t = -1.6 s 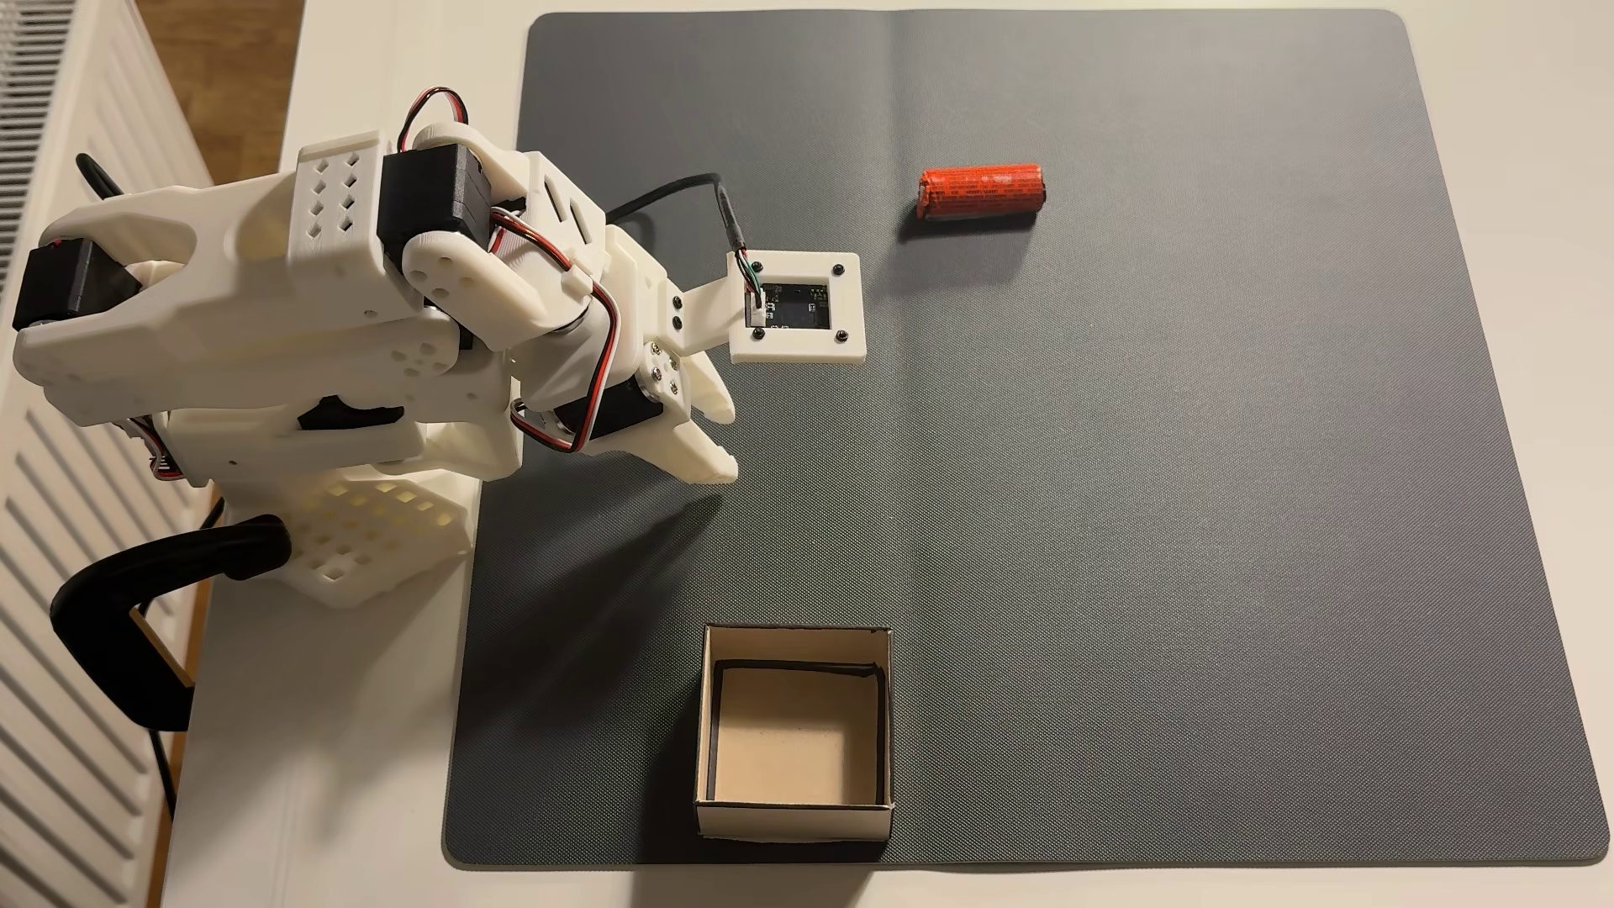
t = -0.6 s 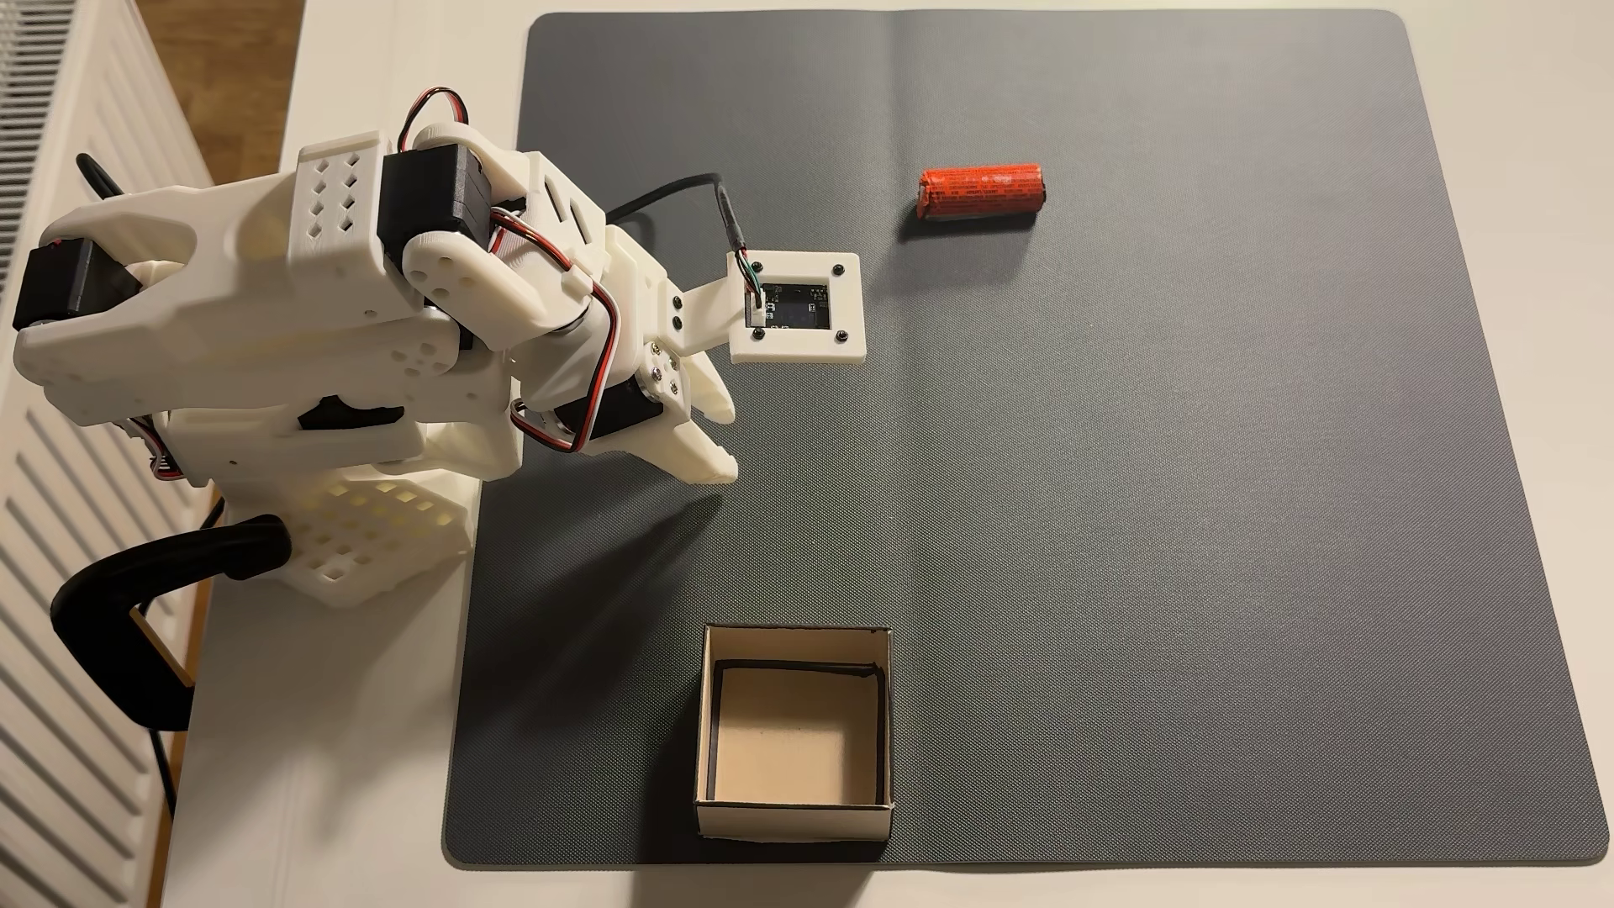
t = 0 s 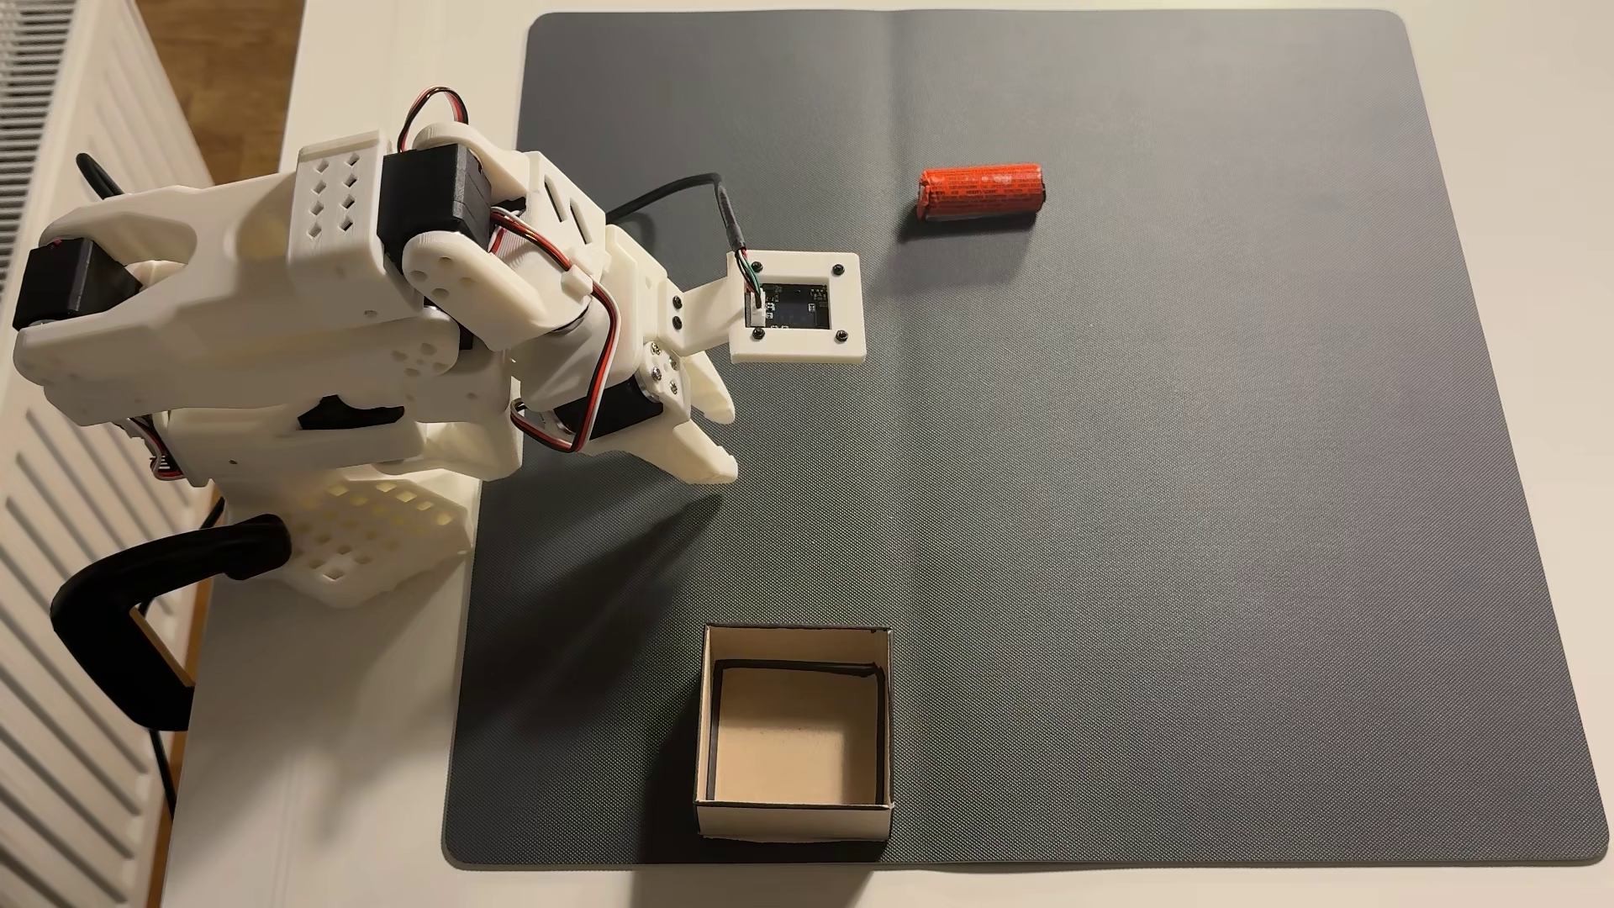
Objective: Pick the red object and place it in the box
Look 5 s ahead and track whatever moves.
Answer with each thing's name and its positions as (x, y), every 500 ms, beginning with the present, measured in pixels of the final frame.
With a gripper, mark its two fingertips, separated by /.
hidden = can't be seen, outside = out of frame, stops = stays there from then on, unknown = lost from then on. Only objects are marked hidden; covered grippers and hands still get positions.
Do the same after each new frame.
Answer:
gripper: (777, 440)/(744, 443) (915, 273)/(890, 288) (884, 144)/(862, 164) (881, 148)/(857, 170) (945, 128)/(878, 176) (996, 175)/(899, 229) (1003, 161)/(905, 215) (1015, 158)/(918, 212) (1008, 153)/(933, 197) (1008, 176)/(934, 216) (1013, 184)/(955, 215)

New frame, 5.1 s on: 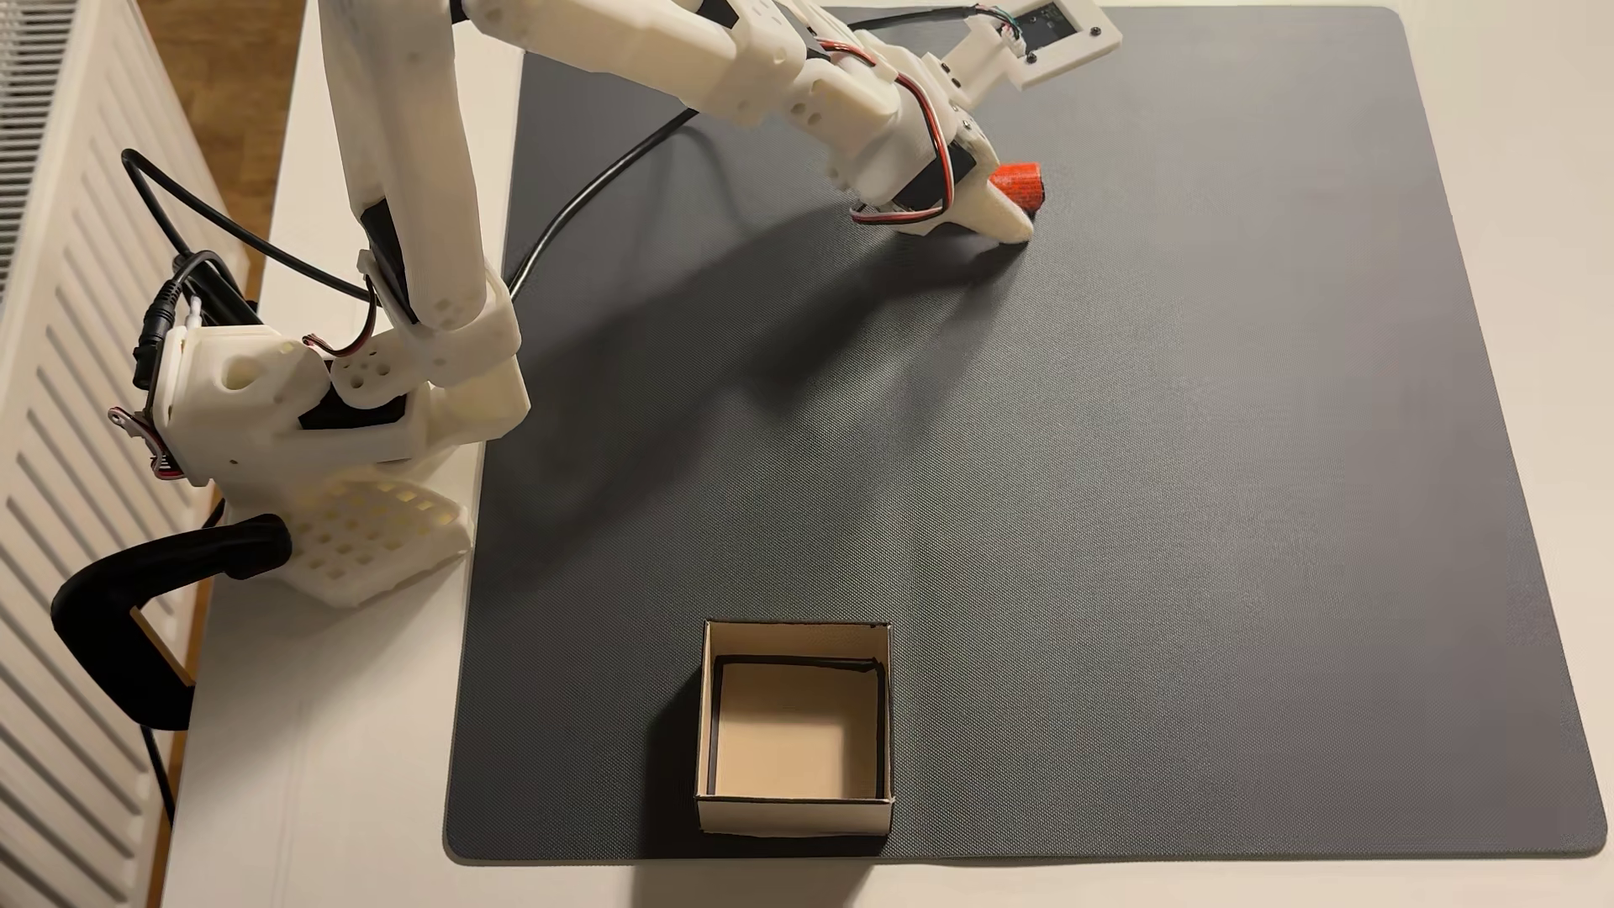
red cylindrical battery: (981, 192) (983, 185) (986, 178) (923, 315) (835, 483) (782, 604) (789, 655) (774, 689) stops
gripper: (1015, 183)/(966, 209) (1012, 182)/(987, 198) (1032, 165)/(1007, 183) (1047, 261)/(1020, 285) (902, 502)/(879, 518) (840, 656)/(817, 666) (859, 670)/(837, 680) (880, 644)/(843, 662) (940, 409)/(919, 415) (840, 422)/(840, 422) (782, 462)/(782, 462)

